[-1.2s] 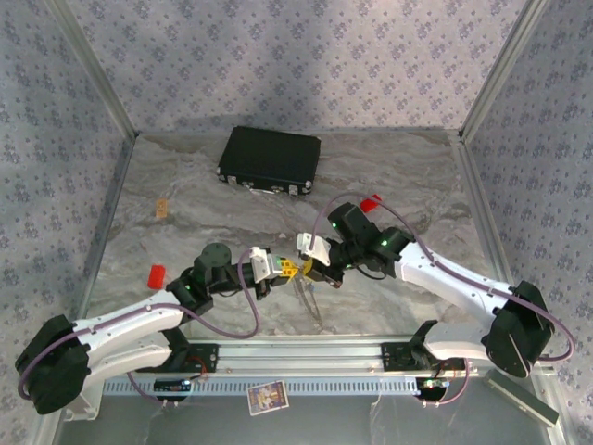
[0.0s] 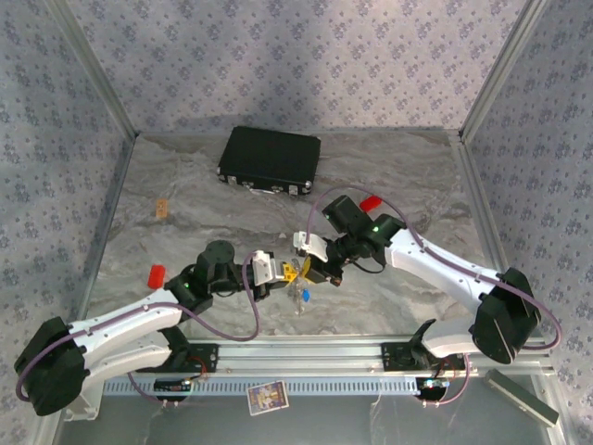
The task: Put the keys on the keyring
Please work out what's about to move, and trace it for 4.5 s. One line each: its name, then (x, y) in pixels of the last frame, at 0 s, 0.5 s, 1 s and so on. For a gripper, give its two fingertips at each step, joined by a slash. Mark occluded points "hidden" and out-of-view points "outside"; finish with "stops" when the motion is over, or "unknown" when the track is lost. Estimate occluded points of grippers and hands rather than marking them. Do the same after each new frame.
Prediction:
large metal keyring: (297, 288) (298, 284) (301, 278) (278, 279) (255, 280) (261, 281) (274, 282) (279, 283) stops
key with blue tag: (305, 294) (303, 287) (309, 283) hidden hidden hidden (291, 286) stops
robot's left gripper: (296, 274)/(296, 274) (296, 268)/(296, 270) (277, 248)/(285, 267) (201, 217)/(224, 228) (175, 219)/(200, 219) (187, 224)/(212, 225) (182, 225)/(214, 227) (165, 221)/(196, 218) (169, 219)/(201, 217) (167, 214)/(199, 211)
robot's right gripper: (303, 277)/(303, 277) (305, 270)/(305, 270) (308, 263)/(308, 263) (254, 257)/(254, 257) (275, 260)/(275, 260) (316, 274)/(317, 266) (346, 235)/(359, 220) (391, 219)/(408, 215) (395, 215)/(417, 214) (394, 215)/(420, 214)

